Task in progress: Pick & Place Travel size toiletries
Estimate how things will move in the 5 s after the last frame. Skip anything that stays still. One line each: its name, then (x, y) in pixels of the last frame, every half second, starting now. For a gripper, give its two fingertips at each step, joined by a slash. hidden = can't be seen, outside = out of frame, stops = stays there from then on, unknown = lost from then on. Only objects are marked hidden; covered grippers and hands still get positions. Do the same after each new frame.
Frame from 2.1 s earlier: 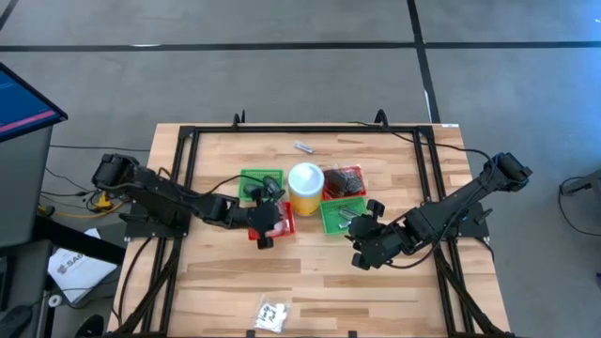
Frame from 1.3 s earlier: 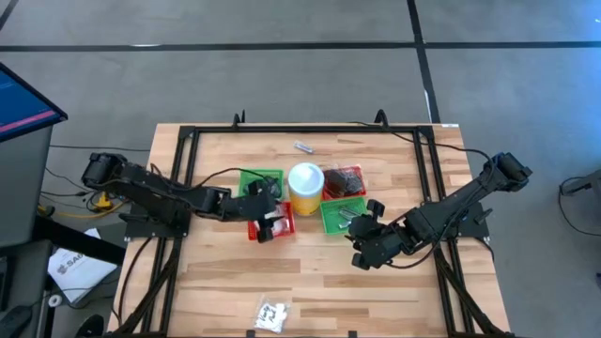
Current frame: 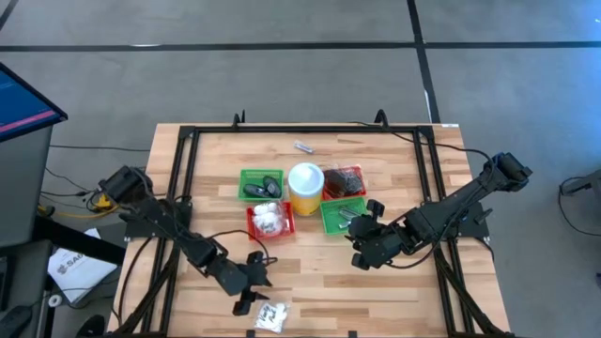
clear bag of small white items: (272, 315) (272, 315) (272, 315) (272, 316) (273, 316) (274, 315) (276, 298) (279, 264) (287, 238) (290, 228) (287, 225)
robot's left gripper: (272, 288)/(269, 299) (267, 289)/(265, 301) (261, 288)/(259, 299) (263, 290)/(262, 300) (266, 294)/(264, 304) (267, 297)/(267, 297) (273, 288)/(273, 288) (276, 265)/(276, 265) (286, 235)/(286, 235) (287, 227)/(287, 227) (285, 216)/(285, 216)

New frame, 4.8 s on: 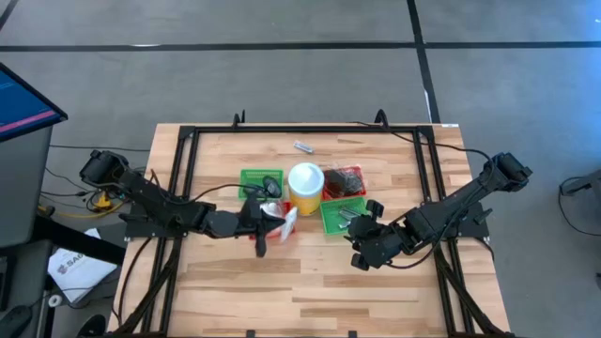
robot's left gripper: (286, 221)/(286, 221) (283, 213)/(283, 213) (280, 214)/(280, 214) (278, 216)/(278, 216) (277, 214)/(278, 215) (273, 207)/(276, 214) (257, 203)/(260, 209) (251, 197)/(253, 204) (251, 185)/(253, 192) (252, 188)/(254, 195) (251, 174)/(253, 180)
robot's right gripper: (344, 236)/(347, 228) (344, 236)/(347, 228) (344, 236)/(347, 227) (344, 236)/(346, 227) (344, 236)/(346, 227) (344, 229)/(346, 221) (348, 223)/(351, 214) (356, 214)/(359, 206) (360, 203)/(362, 194) (366, 196)/(368, 188) (364, 160)/(368, 155)

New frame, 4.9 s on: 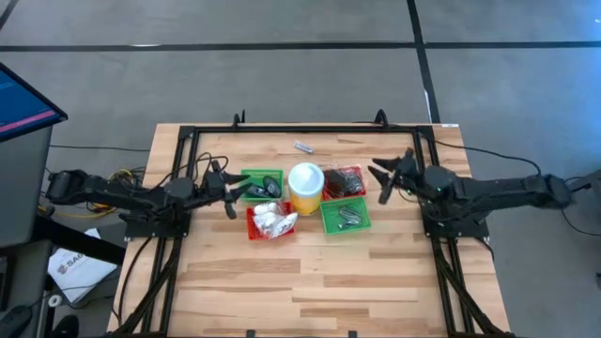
robot's left gripper: (251, 177)/(253, 183) (250, 168)/(252, 174) (250, 168)/(252, 174) (248, 164)/(251, 170) (249, 165)/(252, 171) (250, 165)/(253, 171) (250, 165)/(253, 171) (249, 164)/(252, 170) (256, 153)/(259, 159) (278, 141)/(279, 146) (287, 136)/(288, 141)
robot's right gripper: (367, 167)/(371, 161) (347, 141)/(350, 137) (316, 135)/(318, 131) (311, 137)/(313, 133) (307, 141)/(311, 132) (302, 149)/(306, 141) (305, 150)/(310, 144) (302, 155)/(307, 149) (300, 144)/(303, 138) (312, 134)/(315, 127) (316, 129)/(318, 122)

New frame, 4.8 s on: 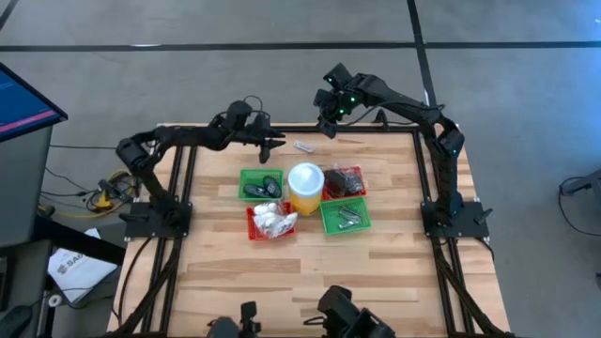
robot's left gripper: (284, 138)/(285, 143) (291, 137)/(291, 142) (296, 136)/(296, 141) (298, 144)/(298, 149) (300, 139)/(300, 145) (302, 140)/(302, 147) (300, 135)/(300, 142) (302, 141)/(301, 149) (305, 143)/(304, 150) (295, 145)/(295, 149) (290, 142)/(290, 143)

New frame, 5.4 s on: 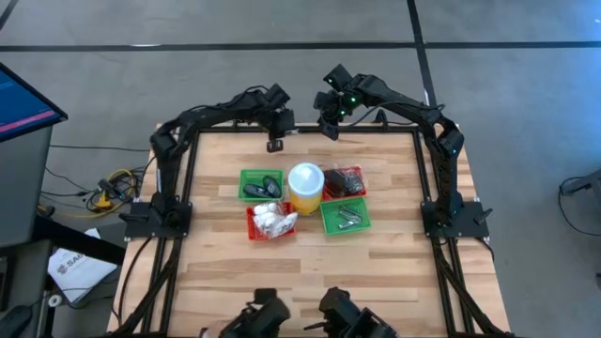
small silver nail clipper: (290, 132) (277, 127) (272, 139) (274, 151) (276, 156) (278, 158) (280, 158) (281, 161) (295, 173) (324, 195) (343, 202)
robot's left gripper: (284, 134)/(284, 136) (271, 125)/(271, 127) (266, 141)/(267, 143) (275, 162)/(276, 164) (277, 164)/(277, 166) (276, 163)/(277, 165) (277, 163)/(278, 166) (277, 162)/(278, 166) (272, 164)/(273, 169) (270, 170)/(271, 176) (271, 170)/(271, 176)
robot's right gripper: (317, 131)/(318, 125) (309, 132)/(309, 126) (299, 142)/(297, 136) (291, 165)/(287, 159) (284, 172)/(280, 165) (279, 165)/(275, 157) (274, 169)/(270, 162) (273, 166)/(271, 163) (293, 181)/(291, 178) (325, 204)/(323, 201) (337, 205)/(336, 203)

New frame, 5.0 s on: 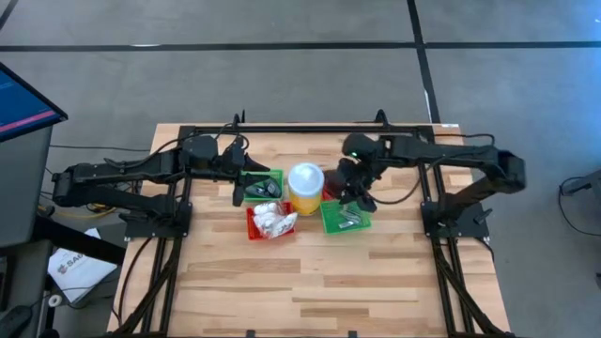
small silver nail clipper: (344, 202) (341, 198) (341, 207) (340, 211) (339, 214) (336, 219) (333, 223) stops
robot's left gripper: (271, 170)/(271, 176) (269, 157)/(271, 162) (269, 147)/(271, 151) (271, 151)/(272, 156) (271, 152)/(273, 157) (271, 152)/(273, 157) (260, 151)/(261, 156) (236, 167)/(237, 171) (236, 175)/(238, 179) (239, 181)/(240, 185) (239, 182)/(241, 186)
robot's right gripper: (338, 205)/(337, 202) (338, 197)/(338, 195) (341, 210)/(341, 207) (341, 208)/(341, 205) (340, 208)/(341, 205) (339, 209)/(341, 201) (343, 179)/(345, 170) (365, 156)/(367, 149) (376, 160)/(379, 155) (382, 166)/(384, 163) (379, 175)/(380, 171)

